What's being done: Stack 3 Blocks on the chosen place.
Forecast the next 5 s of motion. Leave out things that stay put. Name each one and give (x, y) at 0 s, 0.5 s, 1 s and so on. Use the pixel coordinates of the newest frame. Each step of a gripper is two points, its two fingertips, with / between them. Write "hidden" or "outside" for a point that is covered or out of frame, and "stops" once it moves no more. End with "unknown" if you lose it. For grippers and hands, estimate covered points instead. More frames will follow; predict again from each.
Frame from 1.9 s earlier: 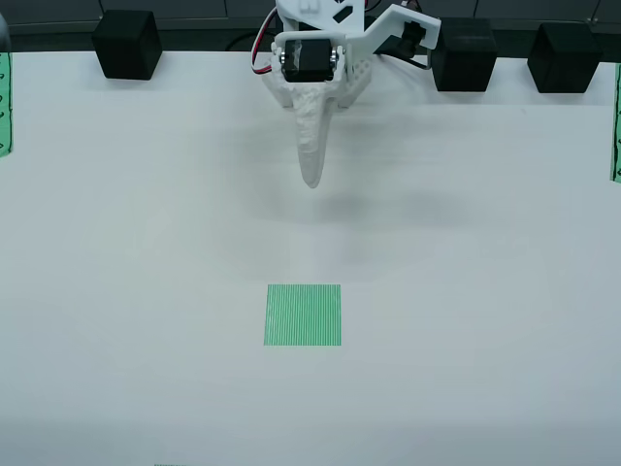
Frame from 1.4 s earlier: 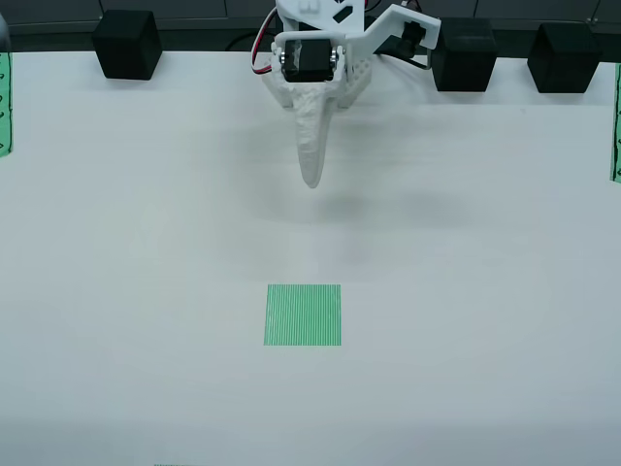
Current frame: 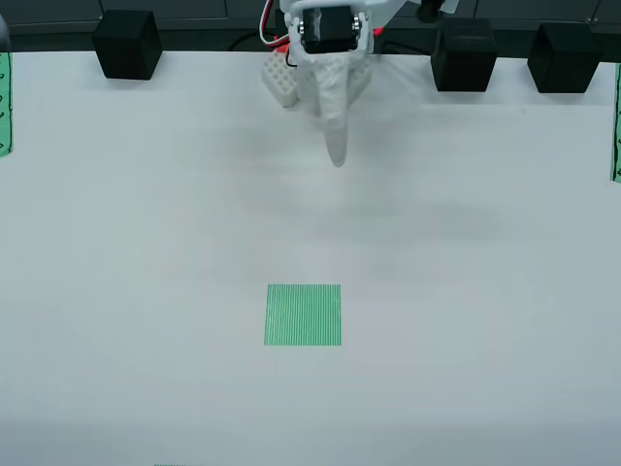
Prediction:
white gripper: (337, 160)/(338, 166) (426, 111)/(433, 106) (513, 61)/(528, 54) (536, 40)/(552, 34) (503, 47)/(514, 42) (475, 49)/(487, 44) (474, 43)/(493, 33) (464, 38)/(484, 12) (457, 43)/(479, 13) (452, 52)/(477, 19) (448, 59)/(476, 24)

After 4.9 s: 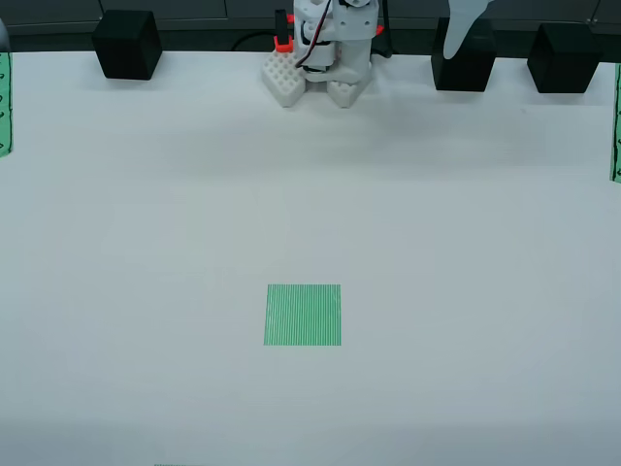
black cube: (464, 54) (470, 55) (476, 55) (502, 111) (474, 173) (428, 230) (361, 261) (295, 293) stops
white gripper: (447, 58)/(475, 23) (453, 61)/(481, 28) (459, 63)/(487, 32) (474, 110)/(524, 89) (450, 154)/(511, 158) (413, 195)/(475, 225) (362, 229)/(396, 274) (312, 262)/(317, 323) (313, 268)/(314, 332) (318, 268)/(320, 337) (379, 197)/(394, 242)

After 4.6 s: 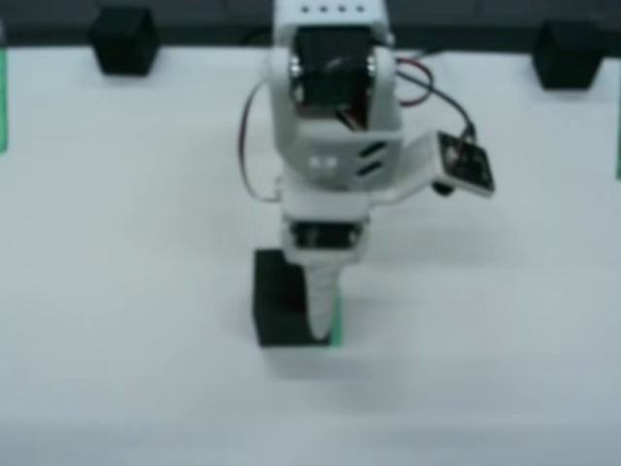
black cube: (565, 58) (565, 58) (565, 58) (565, 58) (565, 58) (565, 58) (569, 62) (591, 78) (613, 95) (540, 162) (423, 194)
white gripper: (318, 268)/(320, 339) (394, 179)/(412, 218) (470, 90)/(504, 97) (534, 19)/(583, 0) (547, 21)/(607, 4) (550, 36)/(618, 24) (547, 54)/(613, 46) (562, 75)/(617, 79) (576, 97)/(619, 112) (492, 145)/(583, 177) (376, 162)/(456, 214)

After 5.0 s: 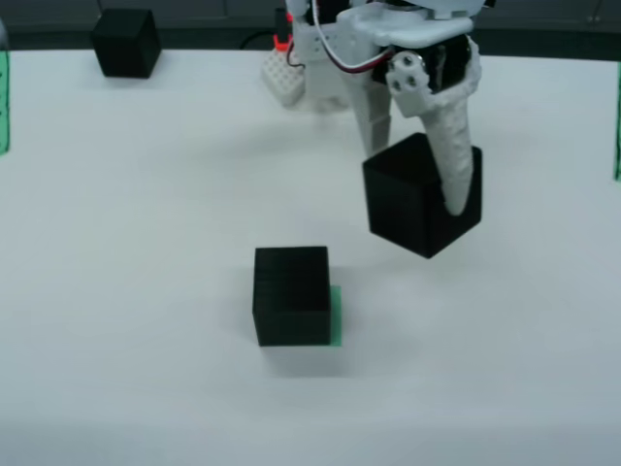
black cube: (423, 194) (355, 219) (287, 245) (289, 241) (290, 246) stops
white gripper: (376, 162)/(456, 214) (327, 186)/(365, 246) (279, 211)/(275, 279) (281, 207)/(278, 275) (281, 208)/(277, 277) (208, 186)/(178, 246) (135, 165)/(79, 216) (119, 157)/(38, 189) (175, 149)/(105, 184) (162, 119)/(89, 139) (128, 85)/(47, 83)

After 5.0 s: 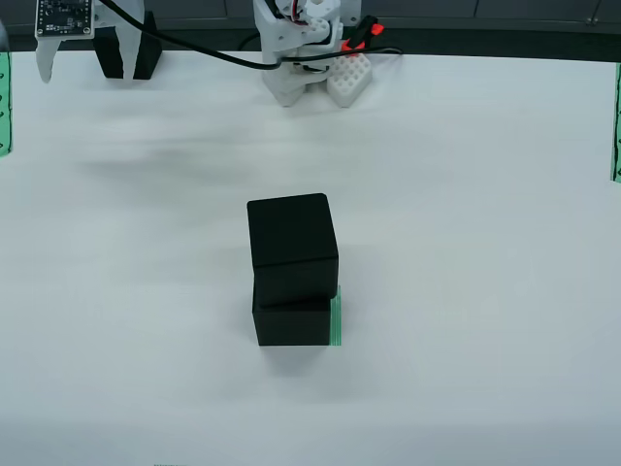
white gripper: (128, 85)/(47, 83) (116, 49)/(40, 35) (122, 31)/(52, 10) (131, 29)/(66, 9) (142, 38)/(81, 21) (140, 32)/(81, 13) (137, 29)/(79, 8) (137, 31)/(78, 9) (147, 37)/(89, 20) (154, 45)/(99, 31) (151, 47)/(99, 34)

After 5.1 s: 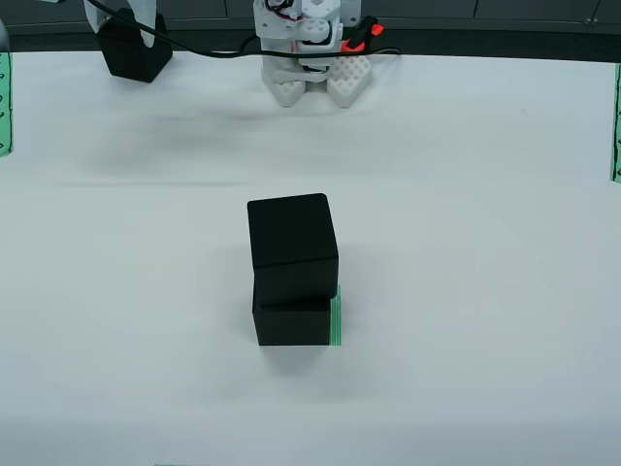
black cube: (135, 46) (121, 38) (99, 48) (48, 56) hidden hidden hidden hidden (120, 71) (210, 112) (269, 155)
white gripper: (149, 47)/(98, 34) (137, 40)/(85, 26) (119, 50)/(62, 40) (81, 58)/(19, 46) outside outside outside outside (202, 59)/(102, 19) (293, 114)/(181, 76) (338, 158)/(217, 136)

